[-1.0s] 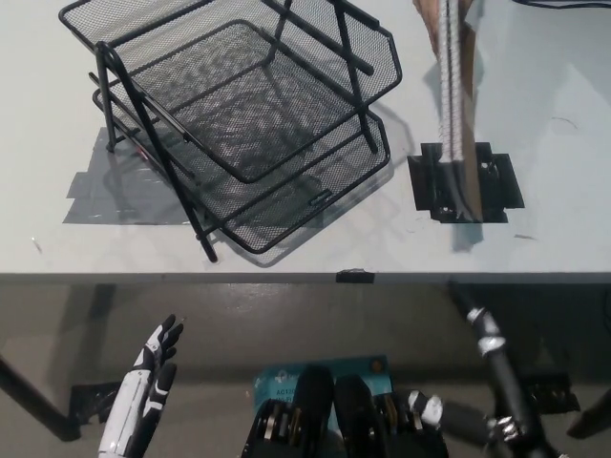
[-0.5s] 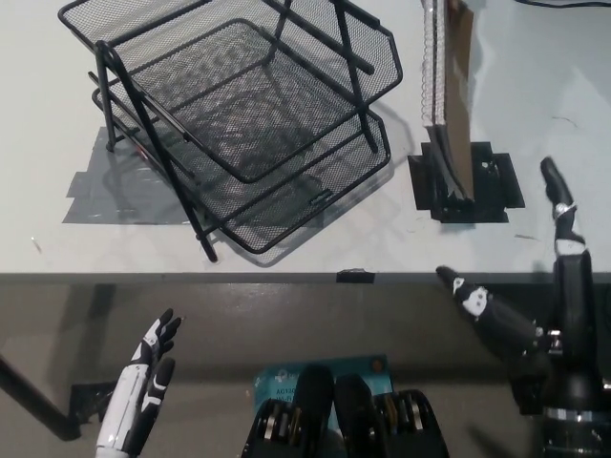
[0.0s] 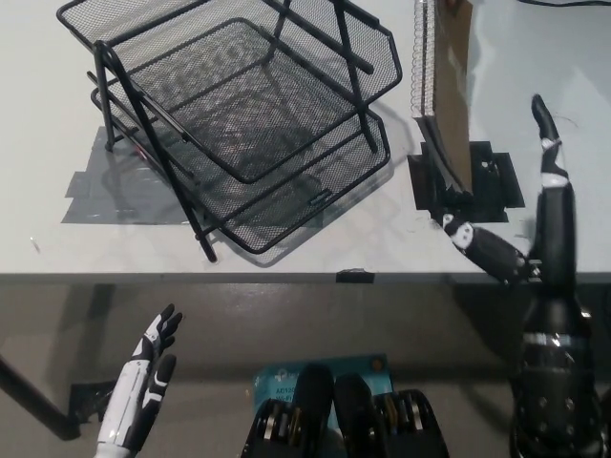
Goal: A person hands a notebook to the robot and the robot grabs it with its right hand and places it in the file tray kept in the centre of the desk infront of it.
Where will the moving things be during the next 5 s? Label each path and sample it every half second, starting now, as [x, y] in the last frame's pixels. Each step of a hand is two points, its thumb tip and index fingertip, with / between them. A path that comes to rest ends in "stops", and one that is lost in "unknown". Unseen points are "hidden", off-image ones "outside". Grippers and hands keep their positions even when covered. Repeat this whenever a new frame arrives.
brown spiral notebook: [443, 84] [462, 84] [444, 78] [446, 65] [452, 56] [479, 55] hidden hidden [501, 25] [327, 68] [317, 111]
left robot hand: [171, 356]/[172, 304] [172, 353]/[172, 302] [171, 347]/[172, 296] [170, 342]/[171, 290] [170, 338]/[171, 286] [171, 330]/[172, 278] [171, 329]/[172, 276] [170, 329]/[171, 278] [169, 329]/[170, 279] [171, 331]/[172, 281] [174, 333]/[175, 284]
right robot hand: [432, 212]/[537, 95] [396, 169]/[487, 62] [396, 145]/[478, 39] [420, 124]/[498, 38] [444, 103]/[487, 89] [471, 84]/[514, 77] outside outside [508, 74]/[521, 18] [379, 106]/[374, 84] [357, 151]/[349, 145]
human hand: [453, 7]/[433, 19] [464, 11]/[442, 25] [453, 19]/[432, 24] [440, 24]/[420, 27] [456, 20]/[430, 27] [464, 18]/[445, 54] outside outside outside outside outside

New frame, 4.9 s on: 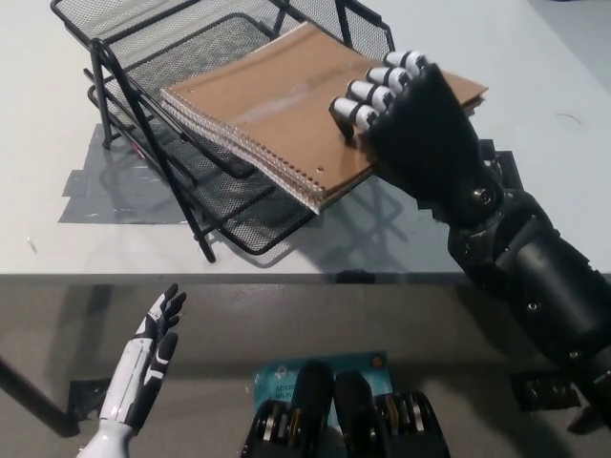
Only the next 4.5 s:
brown spiral notebook: [318, 110] [313, 114] [294, 73] [290, 52] [285, 58] [264, 62] [244, 40] [245, 18] [241, 36] [232, 52]
left robot hand: [174, 333]/[175, 284] [174, 332]/[176, 282] [176, 331]/[179, 281] [178, 332]/[181, 281] [181, 329]/[184, 279] [183, 326]/[186, 276] [184, 325]/[188, 274] [188, 324]/[191, 273] stops
right robot hand: [358, 148]/[349, 141] [354, 162]/[347, 162] [327, 107]/[316, 100] [323, 85]/[313, 74] [322, 96]/[314, 90] [300, 103]/[292, 97] [275, 76]/[264, 60] [273, 53]/[262, 27] [269, 76]/[240, 26] [258, 95]/[201, 6]

